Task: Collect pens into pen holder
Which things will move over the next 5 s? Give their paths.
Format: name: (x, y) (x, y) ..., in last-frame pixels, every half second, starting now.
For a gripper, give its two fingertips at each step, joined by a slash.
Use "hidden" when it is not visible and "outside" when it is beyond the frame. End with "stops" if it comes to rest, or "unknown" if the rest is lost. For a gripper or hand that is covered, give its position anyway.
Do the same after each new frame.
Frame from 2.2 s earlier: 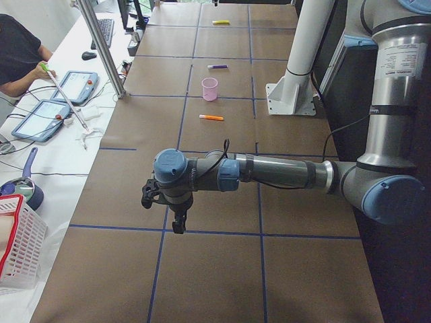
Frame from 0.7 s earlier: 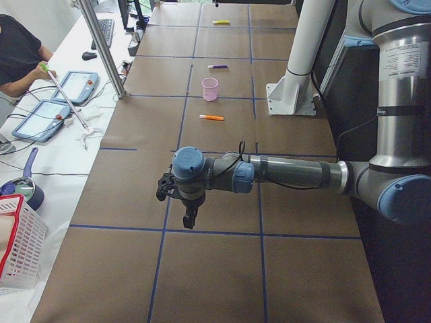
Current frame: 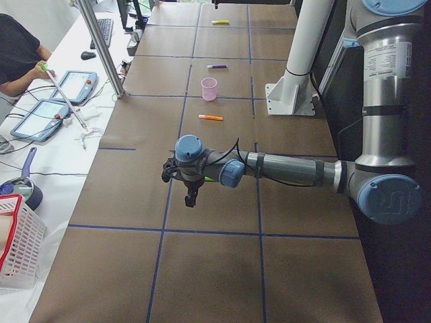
green highlighter pen: (204, 178) (204, 178) (204, 178) (204, 178) (202, 173) (200, 165) (200, 146) (205, 97) (210, 78) (211, 71) (210, 71)
robot's left gripper: (194, 201)/(200, 181) (196, 188)/(201, 170) (194, 185)/(198, 169) (193, 185)/(196, 170) (194, 183)/(196, 176) (194, 177)/(194, 174) (188, 136)/(189, 134) (198, 89)/(200, 86) (203, 69)/(205, 67) stops

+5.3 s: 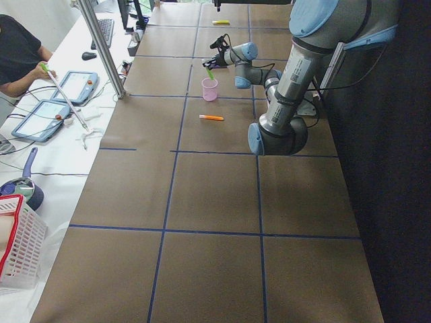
green highlighter pen: (209, 71) (211, 83) (211, 87) (211, 87) hidden hidden (211, 87) stops
robot's left gripper: (203, 66)/(205, 64) (202, 68)/(208, 62) (201, 70)/(210, 61) (193, 74)/(201, 65) (178, 96)/(186, 85) (169, 122)/(176, 108) (166, 146)/(176, 132) stops
robot's right gripper: (218, 12)/(215, 8) (218, 12)/(215, 8) (218, 12)/(216, 8) (219, 14)/(217, 10) (220, 16)/(218, 11) (219, 20)/(218, 15) (217, 23)/(216, 19) (215, 25)/(215, 21) (217, 25)/(217, 22) stops

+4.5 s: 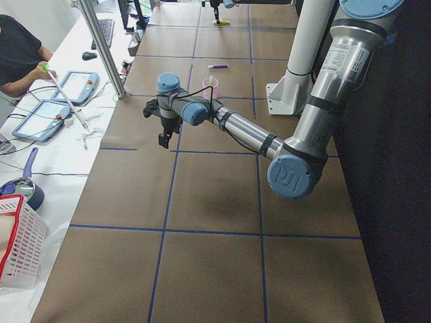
yellow highlighter pen: (221, 22) (221, 22) (216, 25) (210, 29) (203, 32) (203, 45) (203, 57) (204, 68) (206, 76) (209, 84) hidden
robot's left gripper: (167, 148)/(177, 135) (167, 148)/(177, 134) (167, 146)/(177, 133) (167, 145)/(177, 132) (169, 153)/(179, 139) (169, 155)/(178, 141) (168, 155)/(177, 140) (168, 155)/(177, 140) (168, 154)/(177, 140) (170, 146)/(178, 132) (187, 128)/(194, 115)
robot's right gripper: (218, 25)/(218, 23) (218, 25)/(218, 24) (215, 23)/(215, 22) (207, 21)/(207, 21) (198, 34)/(197, 33) (194, 51)/(194, 51) (195, 61)/(196, 61) (201, 68)/(201, 67) (201, 71)/(201, 69) (202, 70)/(202, 66) (199, 59)/(200, 56)

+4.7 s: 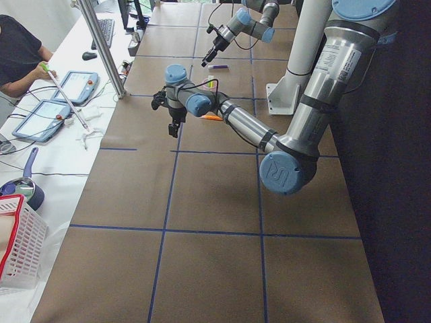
orange highlighter pen: (211, 118) (211, 118) (211, 118) (211, 118) (211, 118) (211, 118) (211, 118) (211, 118) (211, 118) (209, 110) (207, 102)
robot's left gripper: (175, 139)/(182, 125) (195, 125)/(201, 112) (202, 126)/(208, 115) (203, 124)/(207, 113) (208, 122)/(212, 113) (210, 122)/(213, 113) (208, 122)/(212, 114) (208, 121)/(211, 117) (208, 121)/(210, 117) (207, 118)/(208, 116) (205, 110)/(207, 108)
robot's right gripper: (201, 67)/(202, 63) (197, 53)/(199, 50) (193, 32)/(195, 31) (197, 19)/(199, 18) (201, 18)/(203, 16) (203, 19)/(205, 17) (204, 20)/(205, 18) stops

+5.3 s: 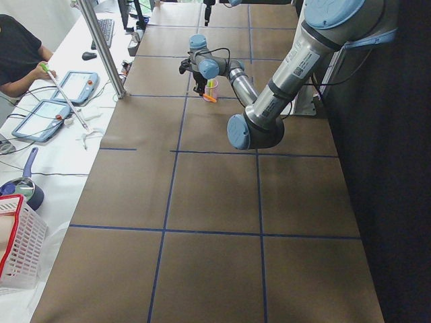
orange highlighter pen: (205, 96) (199, 84) (199, 73) (202, 68) (207, 73) (208, 81) (209, 90) stops
robot's left gripper: (199, 94)/(201, 92) (194, 78)/(196, 76) (189, 65)/(191, 63) (200, 66)/(202, 65) (206, 71)/(207, 70) (205, 73)/(213, 66) (200, 70)/(209, 62) (185, 83)/(194, 75) (180, 91)/(188, 81) stops
robot's right gripper: (206, 28)/(207, 25) (207, 32)/(208, 29) (208, 34)/(209, 30) (209, 36)/(210, 32) (211, 41)/(211, 37) (210, 47)/(211, 43) (209, 60)/(210, 55) (213, 69)/(215, 63) stops

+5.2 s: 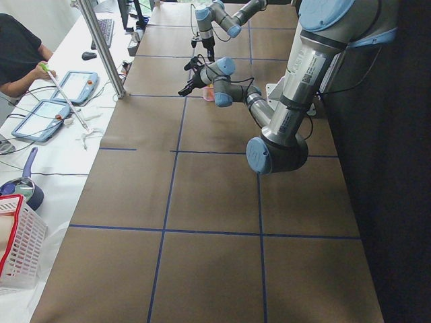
purple highlighter pen: hidden hidden (205, 59) (206, 69) (208, 78) (209, 86) (209, 90) stops
robot's left gripper: (179, 94)/(188, 84) (173, 108)/(183, 100) (169, 125)/(178, 118) (168, 129)/(178, 123) (168, 130)/(178, 123) (167, 130)/(177, 124) (158, 142)/(171, 136) (156, 156)/(168, 147) (158, 171)/(166, 156) (165, 193)/(173, 175) (173, 201)/(178, 180)
robot's right gripper: (213, 66)/(213, 65) (205, 61)/(206, 60) (202, 59)/(202, 58) (205, 67)/(205, 66) (205, 73)/(205, 71) (206, 75)/(207, 68) (205, 66)/(207, 60) (202, 50)/(203, 44) (203, 32)/(203, 27) (204, 18)/(203, 13) (209, 10)/(209, 5)

